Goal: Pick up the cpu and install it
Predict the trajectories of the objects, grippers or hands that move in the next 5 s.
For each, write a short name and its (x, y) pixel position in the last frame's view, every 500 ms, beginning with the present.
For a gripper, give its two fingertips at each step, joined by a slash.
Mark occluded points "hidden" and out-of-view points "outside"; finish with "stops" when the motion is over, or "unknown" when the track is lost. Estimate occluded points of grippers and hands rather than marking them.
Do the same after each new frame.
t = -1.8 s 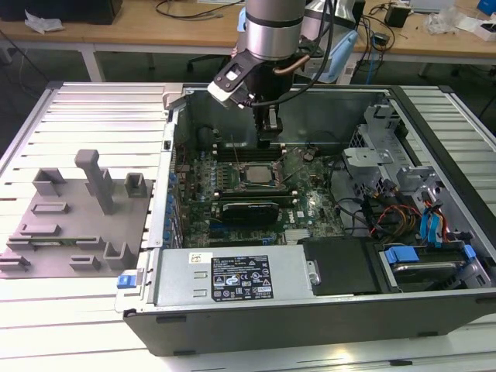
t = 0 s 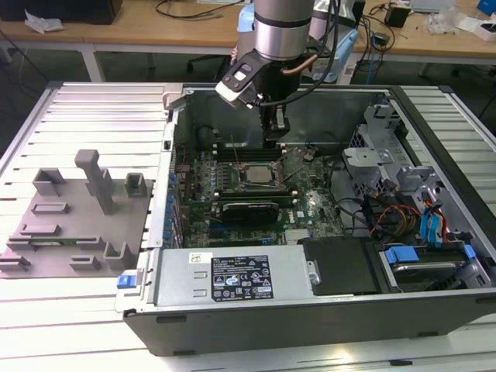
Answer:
gripper: (268, 148)/(268, 148) (272, 148)/(272, 148) (279, 148)/(279, 148) (285, 148)/(285, 148) (288, 148)/(288, 148) (288, 148)/(288, 148) (290, 148)/(290, 148) (300, 148)/(299, 147) (306, 148)/(306, 148) (310, 151)/(309, 150) (312, 154)/(312, 154)

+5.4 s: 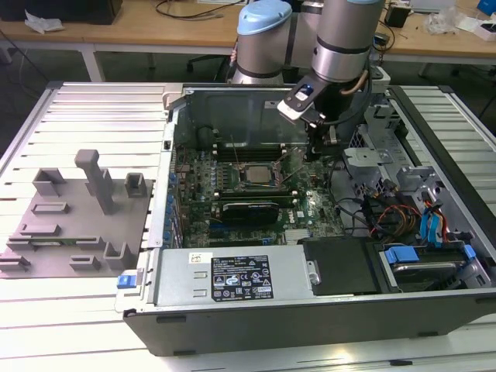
metal CPU socket retention plate: (290, 164) (290, 164) (290, 164) (290, 164) (289, 164) (288, 163) (283, 162) (271, 161) (264, 166) (260, 172) (260, 172)
gripper: (312, 159)/(312, 159) (311, 161)/(311, 161) (311, 162)/(311, 162) (311, 163)/(311, 163) (309, 163)/(309, 163) (303, 163)/(303, 163) (294, 163)/(294, 163) (284, 163)/(284, 163) (282, 163)/(282, 163) (274, 163)/(274, 163) (271, 165)/(271, 165)

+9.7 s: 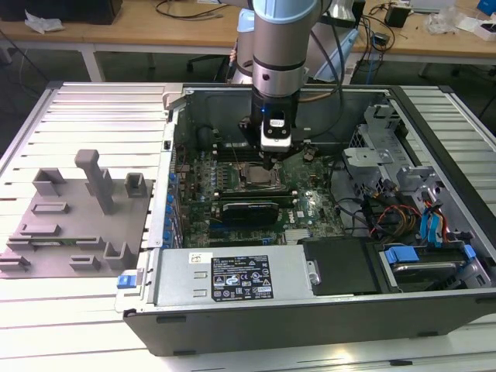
gripper: (268, 169)/(268, 168) (268, 168)/(268, 168) (268, 168)/(268, 168) (268, 168)/(268, 168) (268, 168)/(267, 168) (267, 167)/(267, 167) (267, 167)/(267, 167) (262, 168)/(262, 168) (255, 168)/(255, 168) (250, 169)/(249, 169) (248, 170)/(248, 170)

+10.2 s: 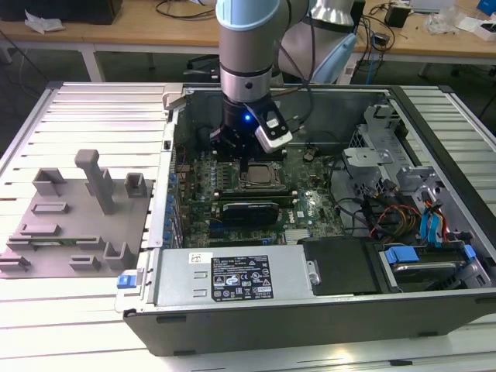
gripper: (244, 171)/(243, 171) (244, 168)/(244, 168) (256, 168)/(256, 168) (262, 168)/(262, 168) (262, 166)/(262, 166) (263, 165)/(262, 165) (263, 165)/(262, 165) (263, 164)/(262, 164) (263, 161)/(263, 161) stops

